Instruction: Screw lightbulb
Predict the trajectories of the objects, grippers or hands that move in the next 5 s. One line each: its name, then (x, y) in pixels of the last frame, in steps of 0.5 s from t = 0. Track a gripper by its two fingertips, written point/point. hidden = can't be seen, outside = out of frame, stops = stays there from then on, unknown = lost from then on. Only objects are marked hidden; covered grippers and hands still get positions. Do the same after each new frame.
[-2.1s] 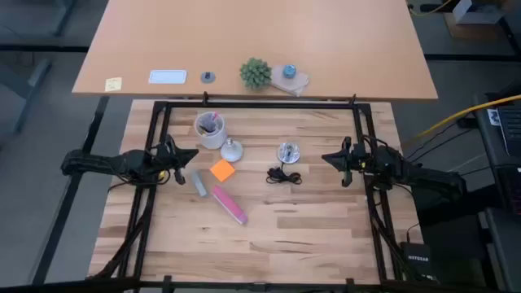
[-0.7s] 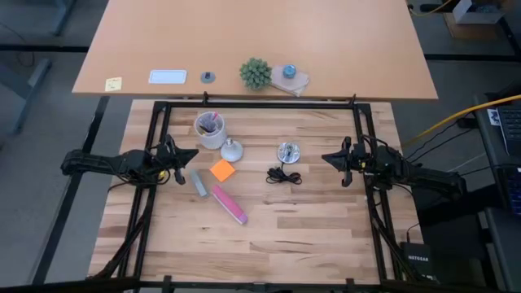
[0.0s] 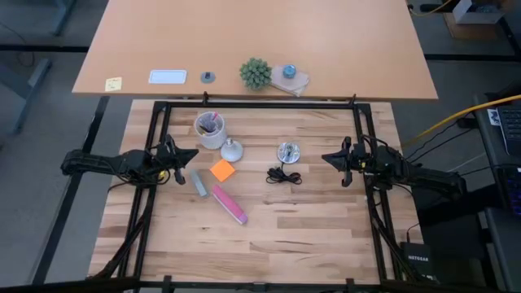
white lightbulb: (232, 151) (232, 151) (232, 151) (232, 151) (232, 151) (232, 151) (232, 151) (232, 151) (234, 151) (244, 153) (254, 155)
robot's left gripper: (198, 151)/(198, 151) (196, 148)/(196, 148) (204, 159)/(204, 159) (221, 163)/(221, 166) (227, 156)/(230, 162) (223, 154)/(228, 157) (229, 140)/(234, 144) (231, 133)/(236, 137) (233, 136)/(236, 139) (238, 137)/(241, 139) (247, 142)/(249, 143)

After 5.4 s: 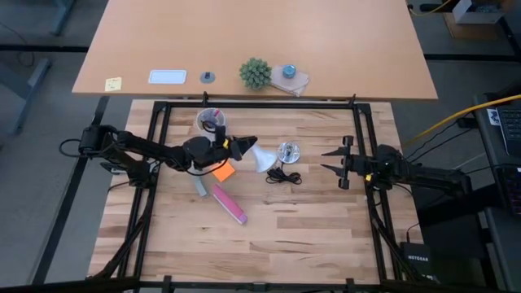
white lightbulb: (262, 157) (265, 159) (265, 165) (263, 170) (258, 173) stops
robot's left gripper: (256, 137)/(258, 138) (258, 139)/(260, 140) (259, 145)/(261, 147) (259, 149)/(261, 152) (257, 154)/(260, 157) stops
robot's right gripper: (321, 165)/(322, 156) (310, 165)/(310, 156) (292, 156)/(291, 146) (278, 156)/(277, 147) (271, 160)/(270, 151) (270, 163)/(269, 154) (269, 164)/(271, 149) (262, 171)/(265, 157) (251, 172)/(254, 159) (247, 170)/(251, 157) (249, 167)/(251, 160)

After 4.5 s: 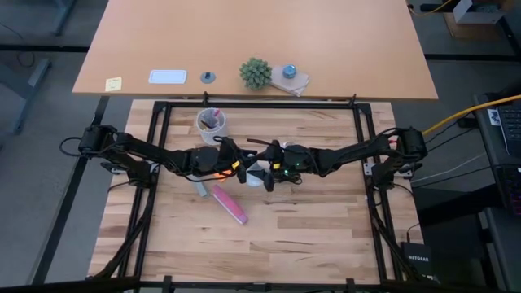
white lightbulb: (256, 172) (256, 171) (257, 168) (258, 162) (261, 157) (267, 149) (274, 143) (281, 137) (277, 137) (276, 138) (273, 140)
robot's left gripper: (258, 153)/(260, 157) (258, 152)/(260, 156) (258, 151)/(260, 156) (258, 149)/(261, 154) (259, 148)/(261, 154) (258, 144)/(261, 153) (255, 146)/(258, 154) (253, 143)/(257, 149) (265, 155)/(267, 160) stops
robot's right gripper: (247, 170)/(251, 157) (249, 167)/(251, 160) (250, 164)/(252, 156) (251, 159)/(253, 149) (253, 160)/(255, 151) (266, 144)/(266, 137) (285, 134)/(280, 131) (283, 136)/(277, 134) (271, 145)/(266, 144) stops

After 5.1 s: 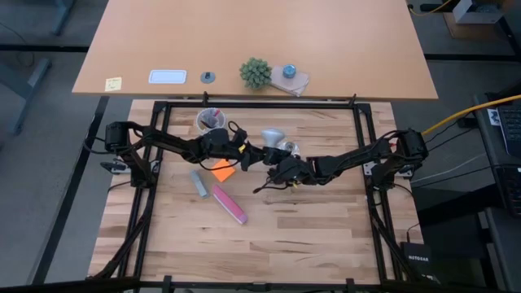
white lightbulb: (272, 141) (271, 141) (269, 141) (269, 142) (268, 142) (269, 141) (272, 140) (271, 139) (271, 136) (269, 131) (271, 128)
robot's left gripper: (266, 153)/(267, 157) (266, 154)/(268, 158) (266, 155)/(268, 159) (266, 156)/(269, 161) (265, 154)/(269, 159) (266, 154)/(268, 158) (266, 155)/(268, 157) (266, 155)/(268, 157) (266, 152)/(267, 154) (264, 145)/(266, 147) (263, 142)/(265, 144)
robot's right gripper: (269, 147)/(264, 146) (267, 148)/(262, 147) (267, 149)/(262, 147) (266, 150)/(261, 149) (264, 151)/(259, 150) (265, 149)/(261, 147) (267, 147)/(262, 145) (267, 148)/(261, 144) (271, 144)/(266, 138) (273, 136)/(269, 130) (281, 127)/(282, 119)

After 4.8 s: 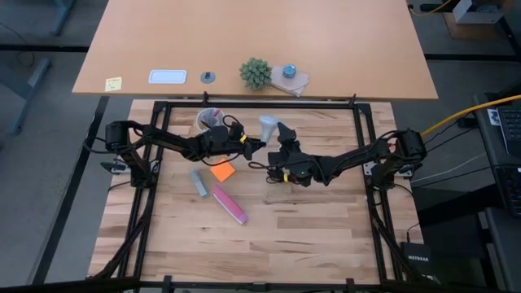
white lightbulb: (269, 128) (274, 129) (274, 156) (259, 155) hidden (223, 155) (223, 158) (222, 156) (228, 153) (237, 148) (246, 145)
robot's left gripper: (263, 142)/(265, 144) (263, 142)/(265, 144) (265, 147)/(266, 149) (266, 153)/(267, 155) (267, 162)/(267, 165) (255, 156)/(256, 160) (230, 181)/(234, 182) (214, 173)/(219, 172) (210, 150)/(215, 149) (228, 138)/(232, 138) (239, 151)/(243, 151)
robot's right gripper: (281, 128)/(280, 122) (287, 119)/(290, 110) (311, 93)/(322, 85) (297, 115)/(307, 106) (290, 128)/(298, 117) (309, 121)/(318, 111) (301, 140)/(306, 128) (300, 144)/(304, 133) (293, 146)/(298, 136) (278, 154)/(281, 144) (265, 151)/(268, 142)

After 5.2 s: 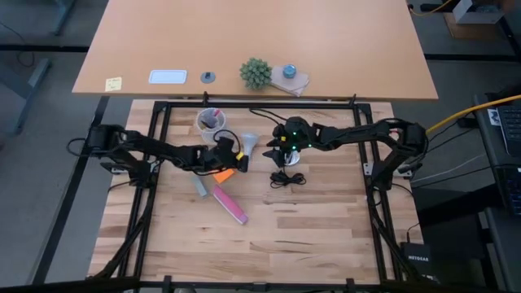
white lightbulb: (249, 144) (251, 143) (250, 143) (249, 142) (247, 142) (243, 141) (245, 141) (250, 140) (257, 140) (268, 139) (280, 139)
robot's left gripper: (245, 154)/(248, 156) (242, 148)/(246, 149) (239, 150)/(245, 153) (236, 152)/(246, 153) (241, 149)/(251, 148) (241, 150)/(251, 150) (238, 149)/(248, 149) (244, 147)/(249, 147) (261, 150)/(265, 151) (270, 155)/(273, 159) (287, 145)/(290, 151)
robot's right gripper: (263, 153)/(266, 145) (263, 152)/(268, 144) (263, 153)/(267, 145) (263, 152)/(268, 144) (263, 151)/(268, 143) (263, 145)/(269, 137) (263, 146)/(269, 139) (264, 150)/(269, 142) (286, 133)/(292, 123) (296, 136)/(302, 125) (298, 133)/(305, 122)

